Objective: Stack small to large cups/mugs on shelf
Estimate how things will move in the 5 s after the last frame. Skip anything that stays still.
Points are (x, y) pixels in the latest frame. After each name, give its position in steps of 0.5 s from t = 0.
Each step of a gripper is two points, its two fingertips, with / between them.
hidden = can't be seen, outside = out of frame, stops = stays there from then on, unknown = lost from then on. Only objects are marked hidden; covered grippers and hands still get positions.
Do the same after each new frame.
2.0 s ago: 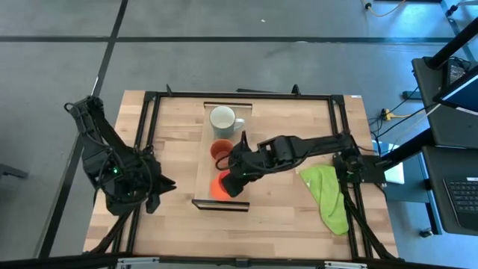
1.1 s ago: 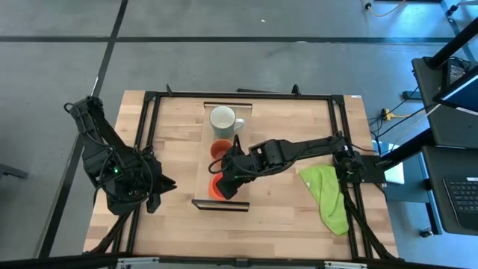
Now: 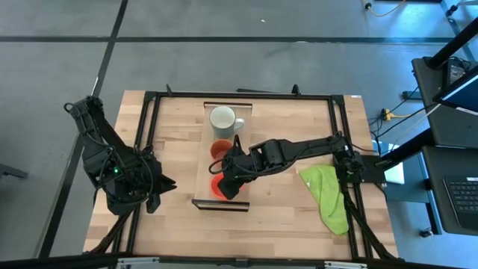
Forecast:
robot's left gripper: (176, 184)/(176, 187) (176, 184)/(176, 187) (177, 183)/(177, 186) (182, 188)/(182, 191) (187, 190)/(187, 194) (191, 180)/(191, 183) (195, 182)/(196, 185) (202, 181)/(203, 184) (206, 177)/(206, 179) (206, 176)/(207, 179) (201, 184)/(199, 187)
robot's right gripper: (230, 180)/(233, 177) (229, 170)/(234, 165) (242, 151)/(247, 145) (243, 169)/(244, 160) (249, 173)/(250, 165) (253, 169)/(257, 163) (241, 182)/(244, 176) (238, 186)/(240, 181) (232, 186)/(235, 181) (227, 185)/(230, 180) (229, 183)/(230, 177)

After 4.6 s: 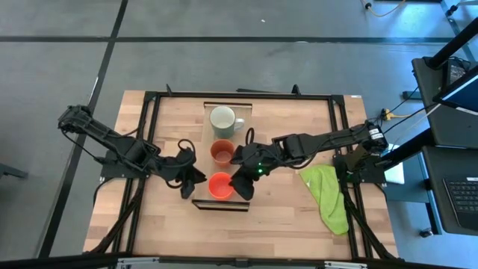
robot's left gripper: (206, 177)/(206, 180) (188, 188)/(185, 191) (158, 168)/(154, 171) (139, 162)/(135, 165) (164, 159)/(162, 163) (184, 157)/(183, 160) (188, 154)/(188, 156) stops
robot's right gripper: (229, 185)/(231, 180) (233, 180)/(233, 173) (270, 165)/(265, 157) (303, 153)/(296, 145) (318, 154)/(312, 147) (321, 158)/(316, 152) (307, 165)/(303, 159) stops

